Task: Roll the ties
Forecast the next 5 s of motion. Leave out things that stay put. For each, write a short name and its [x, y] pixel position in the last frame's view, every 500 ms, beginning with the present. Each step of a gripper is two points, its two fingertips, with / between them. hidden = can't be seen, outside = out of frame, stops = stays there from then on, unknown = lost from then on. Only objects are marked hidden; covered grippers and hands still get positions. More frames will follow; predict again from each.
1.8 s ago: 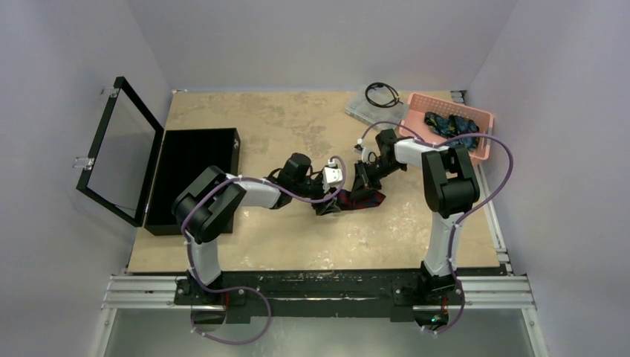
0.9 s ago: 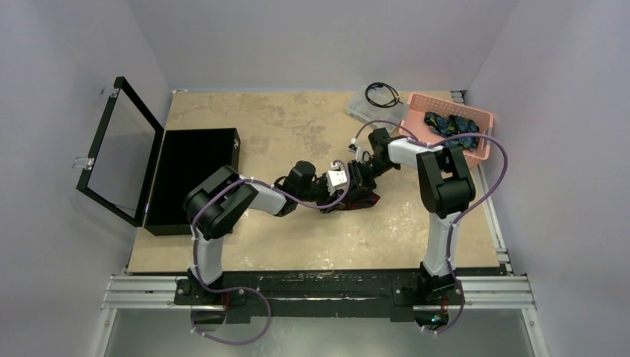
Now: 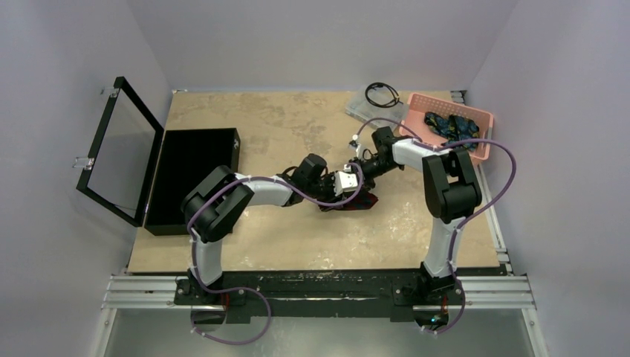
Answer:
robot's right gripper: [344, 198]/[344, 198] [354, 201]/[354, 201] [352, 203]/[352, 203] [347, 200]/[354, 201] [347, 202]/[347, 202] [349, 203]/[349, 203] [349, 202]/[349, 202] [360, 195]/[371, 195] [352, 196]/[363, 205] [345, 199]/[352, 206] [343, 201]/[347, 204]

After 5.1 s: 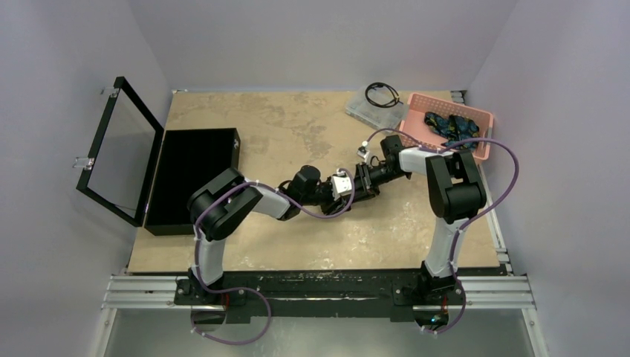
dark red patterned tie: [345, 200] [341, 200] [339, 201] [340, 201] [341, 202] [339, 201] [337, 200] [337, 200] [336, 199] [335, 186] [319, 178]
robot's left gripper: [345, 198]/[348, 208] [341, 193]/[345, 209] [340, 199]/[343, 215] [341, 202]/[343, 212] [341, 202]/[343, 212] [341, 202]/[343, 213] [339, 197]/[343, 219] [337, 200]/[340, 217] [315, 177]/[324, 200] [281, 161]/[295, 178] [286, 164]/[292, 192]
robot's right gripper: [345, 201]/[345, 202] [344, 202]/[344, 202] [343, 203]/[343, 203] [340, 202]/[348, 207] [336, 200]/[345, 205] [340, 202]/[340, 202] [338, 202]/[339, 202] [338, 202]/[338, 202] [340, 197]/[340, 197] [339, 185]/[340, 185] [326, 177]/[326, 175]

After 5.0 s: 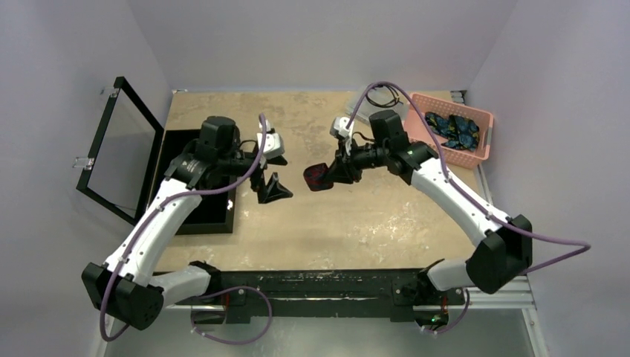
dark red patterned tie: [318, 178] [310, 186] [303, 191] [301, 178] [311, 153] [338, 145] [356, 143] [359, 142] [335, 145] [300, 146] [285, 160]
black box with glass lid: [165, 168] [165, 168] [165, 168] [165, 168] [166, 168] [166, 168] [231, 175] [264, 192] [247, 176] [230, 169] [232, 169]
robot's left gripper: [287, 165]/[293, 194] [295, 169]/[299, 201] [294, 169]/[299, 200] [220, 153]/[244, 165] [224, 174]/[241, 175] [235, 175]/[243, 178] [292, 193]/[299, 203] [294, 182]/[305, 207] [245, 147]/[269, 163] [217, 148]/[244, 156] [202, 148]/[231, 150]
robot's right gripper: [325, 178]/[325, 175] [314, 193]/[314, 189] [312, 193]/[312, 190] [306, 174]/[307, 172] [314, 153]/[316, 151] [341, 145]/[343, 143] [361, 144]/[363, 143] [362, 141]/[364, 139] [338, 142]/[339, 141] [302, 143]/[303, 140] [281, 166]/[282, 164]

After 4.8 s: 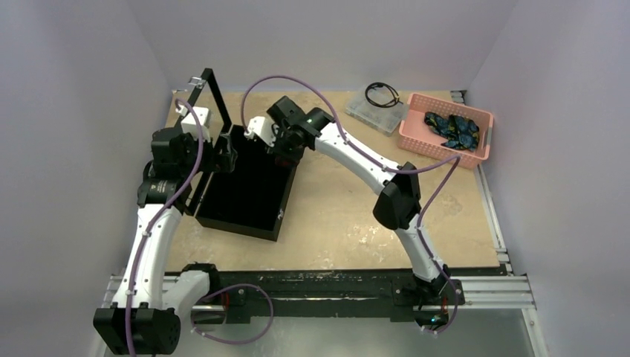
robot's left gripper: [207, 150]/[235, 153] [197, 146]/[227, 145] [193, 143]/[224, 140] [194, 139]/[224, 138] [194, 140]/[224, 138] [195, 140]/[225, 138] [201, 128]/[232, 135] [245, 122]/[268, 145] [302, 166]/[306, 192] [303, 172]/[309, 196] [302, 174]/[309, 198]
robot's right gripper: [287, 158]/[288, 155] [283, 168]/[283, 166] [283, 171]/[284, 169] [282, 176]/[283, 173] [281, 178]/[283, 168] [276, 172]/[280, 160] [290, 135]/[303, 117] [330, 133]/[350, 115] [373, 151]/[396, 139] [381, 177]/[404, 167] [379, 175]/[402, 165]

